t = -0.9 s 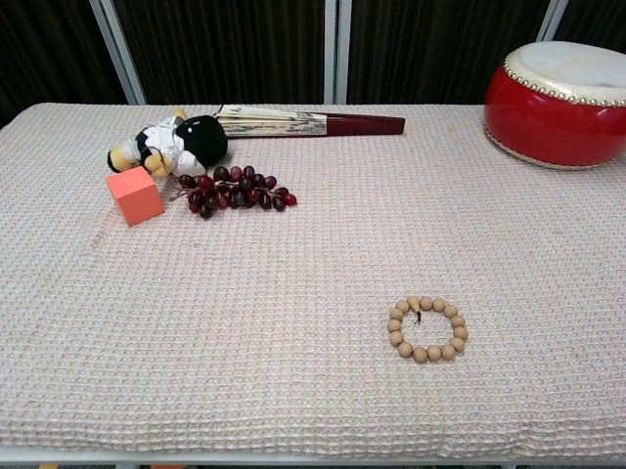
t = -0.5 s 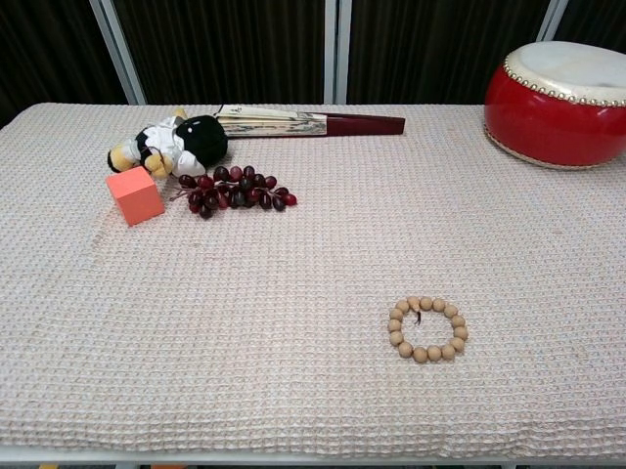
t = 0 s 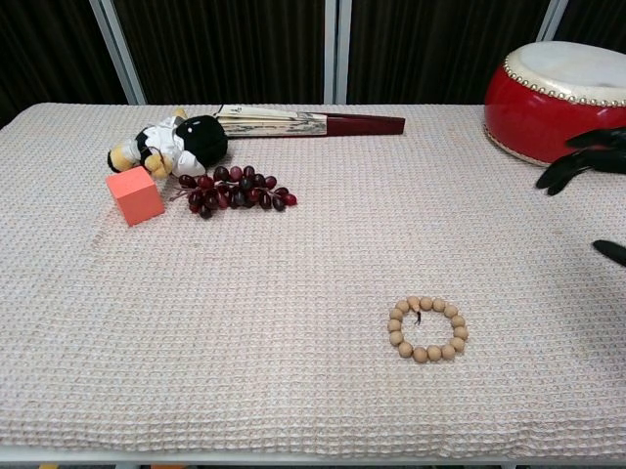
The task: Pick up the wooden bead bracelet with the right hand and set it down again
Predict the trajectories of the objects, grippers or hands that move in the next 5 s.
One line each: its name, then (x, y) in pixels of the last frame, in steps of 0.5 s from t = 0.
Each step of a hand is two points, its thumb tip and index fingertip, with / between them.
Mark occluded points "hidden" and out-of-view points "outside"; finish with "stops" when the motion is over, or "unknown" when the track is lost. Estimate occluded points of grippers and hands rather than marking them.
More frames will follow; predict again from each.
wooden bead bracelet: (427, 329) (427, 329) (426, 328) (433, 312) (476, 248) (478, 216) (468, 190) (456, 157) (462, 130) (471, 129) (461, 119)
black and silver robot hand: (594, 244)/(549, 192) (447, 293)/(414, 270) (403, 317)/(375, 304) (411, 298)/(400, 292) (470, 238)/(469, 240) (479, 200)/(483, 191) (479, 151)/(470, 168) (474, 107)/(456, 137) (488, 73)/(466, 107) (496, 87)/(476, 107) (506, 97)/(459, 98)

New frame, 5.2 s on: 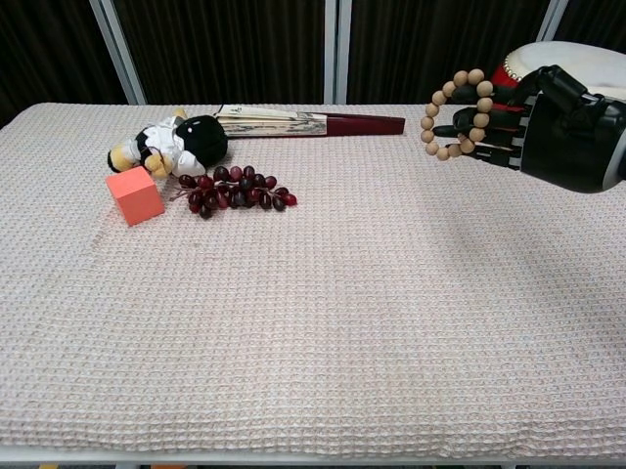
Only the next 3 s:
wooden bead bracelet: (457, 115) (473, 115) (488, 159) (468, 234) (471, 258) stops
black and silver robot hand: (511, 102)/(452, 95) (512, 97)/(461, 97) (516, 131)/(482, 144) (493, 185)/(488, 198) (526, 178)/(517, 119) outside outside

